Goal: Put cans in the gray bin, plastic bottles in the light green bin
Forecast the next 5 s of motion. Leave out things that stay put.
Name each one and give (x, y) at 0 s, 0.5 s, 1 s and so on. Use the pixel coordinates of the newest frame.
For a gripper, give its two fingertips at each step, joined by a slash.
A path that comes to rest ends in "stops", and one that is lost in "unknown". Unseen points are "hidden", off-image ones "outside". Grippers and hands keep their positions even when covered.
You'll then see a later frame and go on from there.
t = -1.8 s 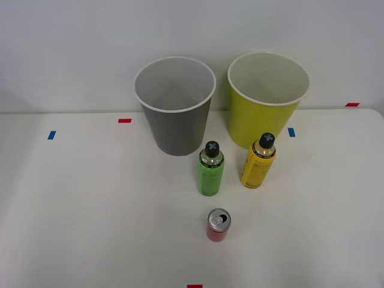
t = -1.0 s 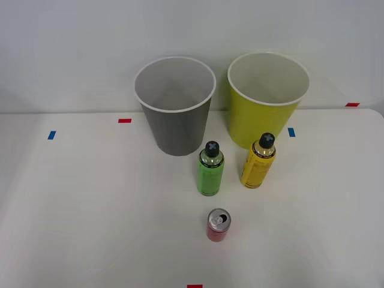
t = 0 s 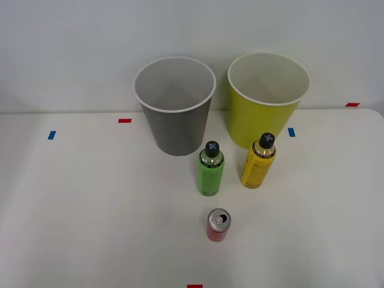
robot's right gripper: outside outside outside (301, 276)/(347, 265) (273, 235)/(315, 225) (258, 188)/(297, 182) (244, 172)/(281, 167) (238, 153)/(274, 149) (237, 153)/(273, 149) (242, 153)/(266, 149) (251, 152)/(258, 151)

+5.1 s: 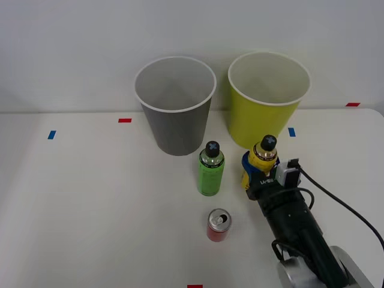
yellow plastic bottle with black cap: (259, 165) (274, 163) (283, 122) (293, 67) (288, 31) (277, 48) (267, 72) (256, 96) (261, 101) (268, 103) (268, 103)
robot's right gripper: (251, 152)/(259, 151) (266, 150)/(273, 148) (274, 105)/(281, 104) (284, 47)/(292, 47) (282, 13)/(290, 15) (272, 12)/(280, 14) (267, 28)/(275, 29) (255, 27)/(289, 31) (255, 26)/(293, 31) (255, 24)/(292, 30) (263, 38)/(301, 41)

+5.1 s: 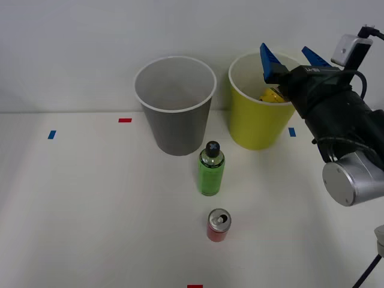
robot's right gripper: (265, 46)/(304, 49) (278, 107)/(319, 106) (284, 159)/(328, 154) (298, 196)/(343, 191) (300, 214)/(339, 212) (307, 235)/(344, 239) (318, 249)/(357, 253) (330, 250)/(370, 251) (328, 260)/(366, 262) (305, 266)/(342, 260) outside/(328, 283)

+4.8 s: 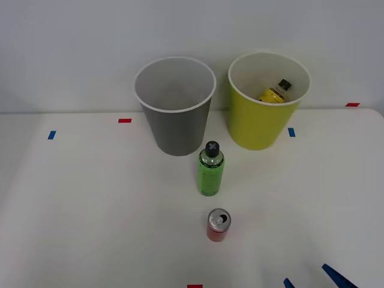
robot's right gripper: (290, 283)/(325, 270) outside outside outside outside/(373, 283) outside/(376, 280) stops

